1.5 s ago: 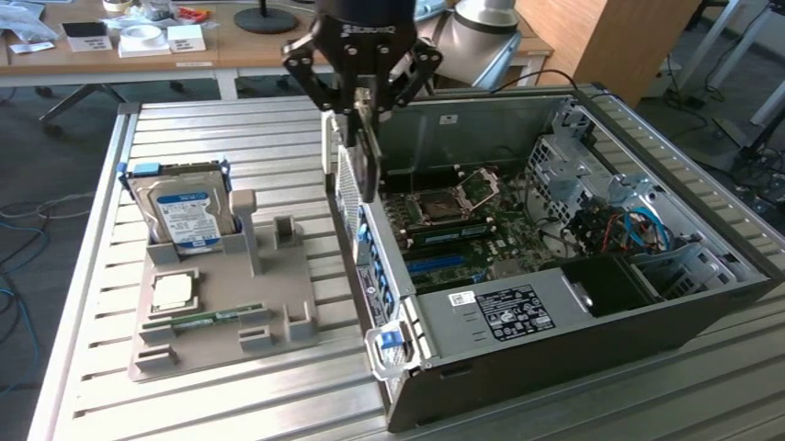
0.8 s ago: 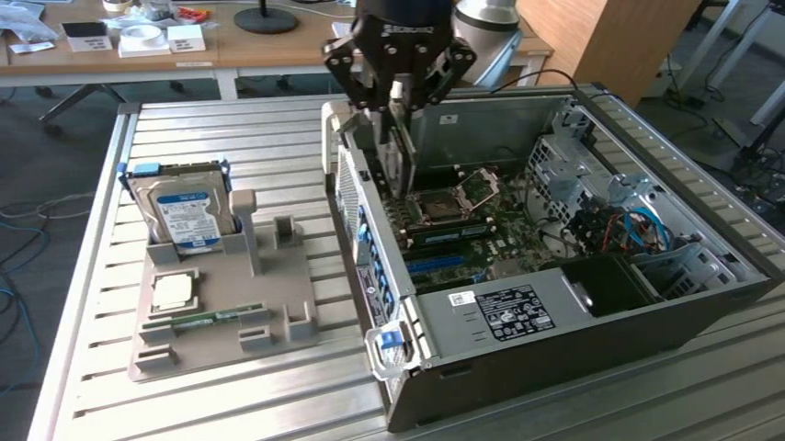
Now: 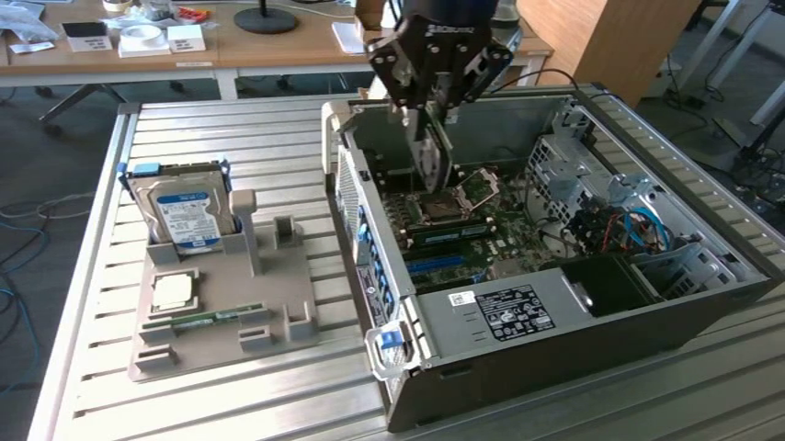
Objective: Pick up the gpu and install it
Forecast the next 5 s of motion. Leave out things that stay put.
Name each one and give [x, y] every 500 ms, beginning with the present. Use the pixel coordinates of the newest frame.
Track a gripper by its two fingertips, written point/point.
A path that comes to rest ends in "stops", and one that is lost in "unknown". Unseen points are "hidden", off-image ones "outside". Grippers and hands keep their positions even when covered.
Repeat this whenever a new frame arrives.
graphics card: [429, 140] [448, 137] [466, 135] [485, 132] [500, 130] [516, 127] [534, 124] [551, 121] [565, 118] [577, 115] [584, 114]
gripper: [433, 135]/[417, 137] [453, 133]/[438, 134] [473, 131]/[458, 132] [491, 129]/[477, 130] [509, 127]/[495, 129] [527, 126]/[513, 127] [544, 124]/[531, 125] [561, 122]/[548, 123] [577, 121]/[565, 122] [593, 119]/[580, 120] [598, 118]/[586, 119]

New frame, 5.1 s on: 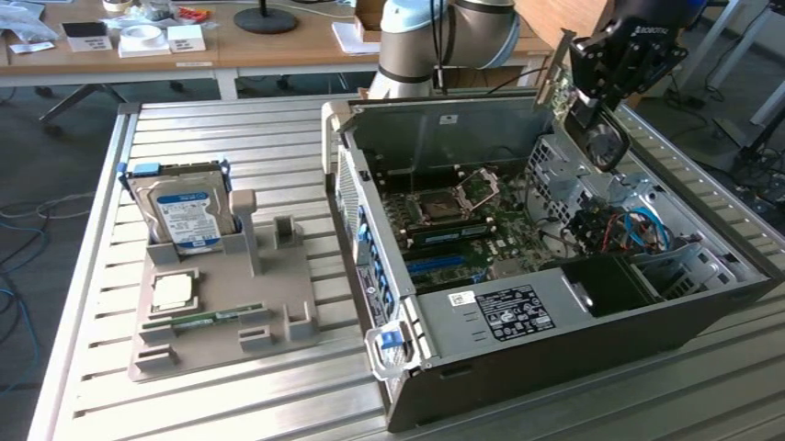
graphics card: [585, 114] [586, 116] [587, 119] [587, 123] [586, 128] [582, 134] [580, 137] stops
gripper: [598, 118]/[586, 119] [600, 118]/[588, 119] [599, 124]/[587, 125] [599, 130]/[587, 131] [599, 136]/[587, 137] [596, 141]/[584, 143] stops

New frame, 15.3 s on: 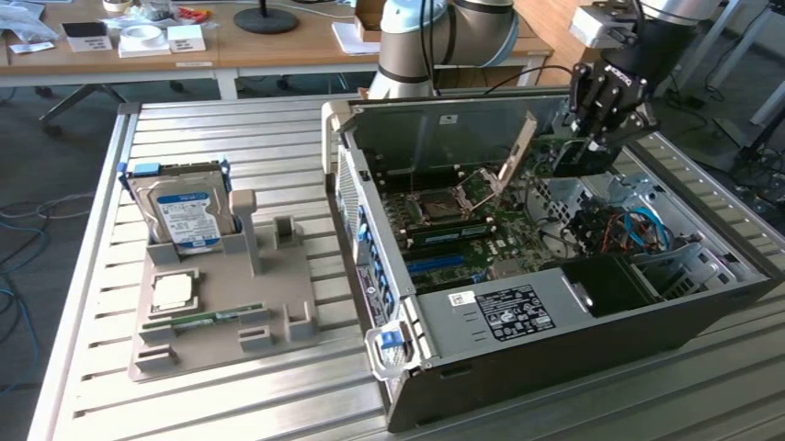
graphics card: [557, 153] [555, 154] [554, 154] [546, 155] [537, 157] [528, 158] [520, 160] [516, 162] [511, 164] [506, 166] [504, 167]
gripper: [575, 150]/[582, 158] [575, 150]/[582, 158] [572, 149]/[580, 158] [564, 149]/[572, 158] [554, 150]/[562, 159] [543, 153]/[550, 162] [535, 156]/[542, 165] [534, 156]/[541, 165] [530, 158]/[537, 167] [525, 161]/[532, 170] [521, 163]/[528, 172]

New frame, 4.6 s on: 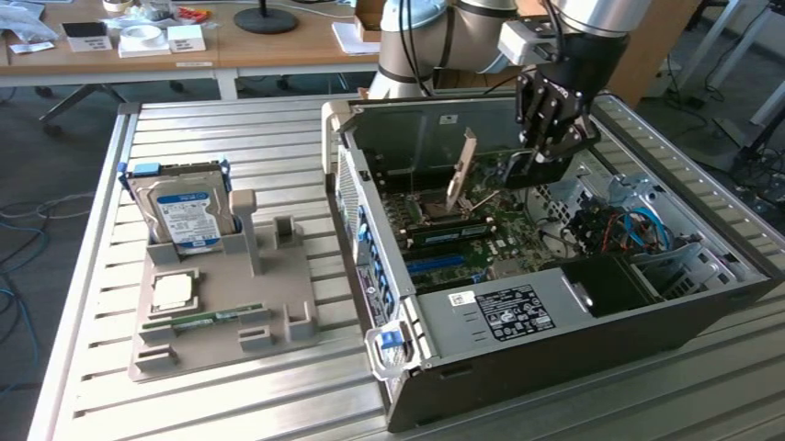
graphics card: [505, 167] [504, 168] [503, 168] [500, 169] [495, 172] [492, 173] [489, 174] [486, 177] [482, 180] [477, 184] [473, 187]
gripper: [524, 161]/[531, 170] [521, 163]/[528, 172] [521, 163]/[528, 172] [518, 164]/[525, 173] [514, 166]/[521, 175] [512, 168]/[518, 177] [508, 170]/[515, 179] [506, 171]/[512, 180] [503, 173]/[510, 182] [497, 178]/[503, 187] [493, 182]/[499, 191]

